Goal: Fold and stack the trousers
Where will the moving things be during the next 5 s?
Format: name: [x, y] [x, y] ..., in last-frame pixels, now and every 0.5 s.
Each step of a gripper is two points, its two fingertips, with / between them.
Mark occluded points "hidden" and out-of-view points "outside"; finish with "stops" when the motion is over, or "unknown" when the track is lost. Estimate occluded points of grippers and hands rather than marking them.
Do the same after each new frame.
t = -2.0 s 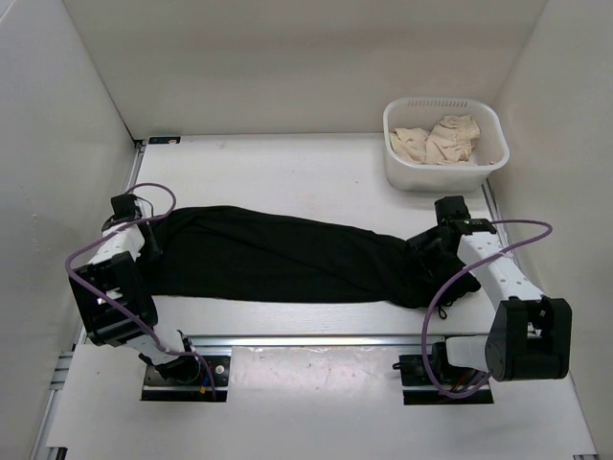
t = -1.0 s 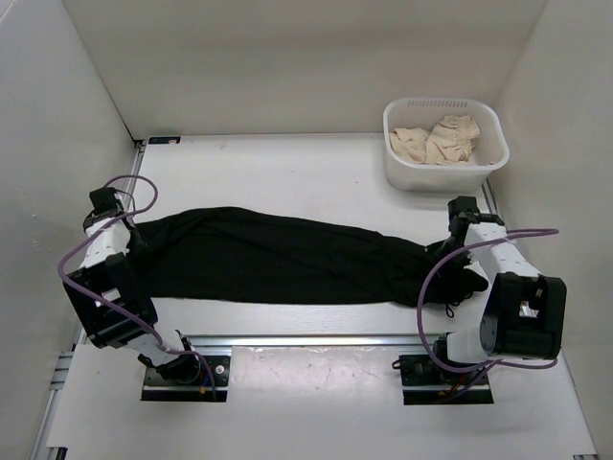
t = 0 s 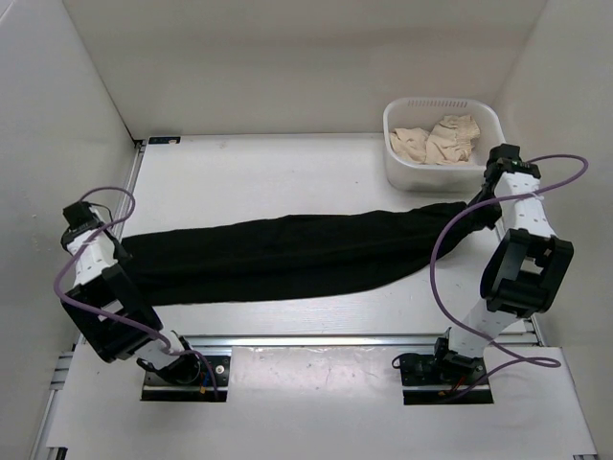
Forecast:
black trousers: [291, 254] [293, 255] [293, 255] [294, 255] [293, 255] [281, 258] [261, 260] stops
robot's left gripper: [119, 271]/[119, 271] [119, 295]/[119, 295] [104, 309]/[129, 293] [120, 291]/[144, 278] [134, 293]/[158, 283] [153, 279]/[177, 275] [159, 273]/[183, 272] [158, 273]/[182, 272] [128, 233]/[159, 228] [226, 220]/[250, 223] [252, 232]/[262, 232]
robot's right gripper: [470, 230]/[470, 230] [472, 248]/[472, 248] [459, 243]/[484, 264] [444, 247]/[465, 270] [459, 250]/[459, 250] [373, 210]/[373, 210] [274, 248]/[274, 248] [248, 290]/[272, 268] [300, 244]/[332, 235] [354, 250]/[381, 259] [356, 265]/[382, 275]

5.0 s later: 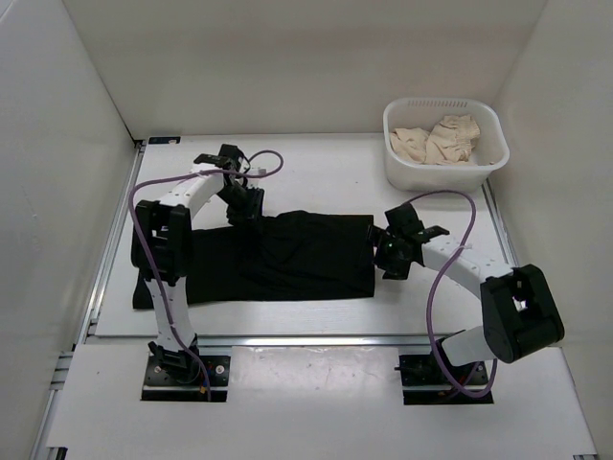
black trousers: [262, 260] [263, 259] [262, 262] [262, 262] [261, 263] [268, 262] [292, 258] [286, 267] [273, 261] [259, 259] [260, 255]
robot's left gripper: [252, 232]/[262, 232] [254, 229]/[254, 229] [238, 270]/[238, 270] [236, 260]/[244, 260] [237, 234]/[247, 233] [227, 242]/[242, 241] [203, 267]/[224, 265] [235, 265]/[235, 265] [239, 261]/[239, 261] [206, 249]/[220, 245] [185, 218]/[206, 215]
robot's right gripper: [356, 265]/[382, 275] [362, 276]/[376, 283] [371, 278]/[376, 281] [355, 260]/[376, 270] [353, 253]/[371, 261] [376, 256]/[376, 256] [359, 208]/[359, 208] [266, 260]/[266, 260] [236, 236]/[236, 236] [200, 248]/[222, 243] [273, 216]/[291, 217]

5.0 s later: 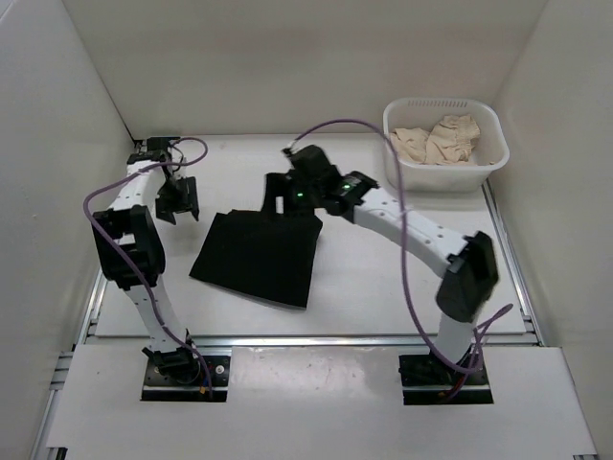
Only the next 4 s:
black trousers: [260, 256] [260, 251] [262, 245] [262, 245] [273, 245] [303, 245] [311, 245] stops
robot's left gripper: [177, 223]/[199, 219] [221, 238]/[235, 238] [216, 239]/[235, 238] [196, 233]/[216, 230] [177, 247]/[196, 239] [174, 254]/[194, 245] [150, 238]/[180, 229] [130, 253]/[163, 241] [127, 253]/[161, 241]
robot's right gripper: [258, 220]/[282, 219] [299, 236]/[299, 236] [296, 215]/[316, 222] [307, 236]/[332, 244] [309, 243]/[309, 243] [349, 241]/[365, 249] [386, 217]/[417, 227] [412, 230]/[447, 241] [419, 237]/[455, 249]

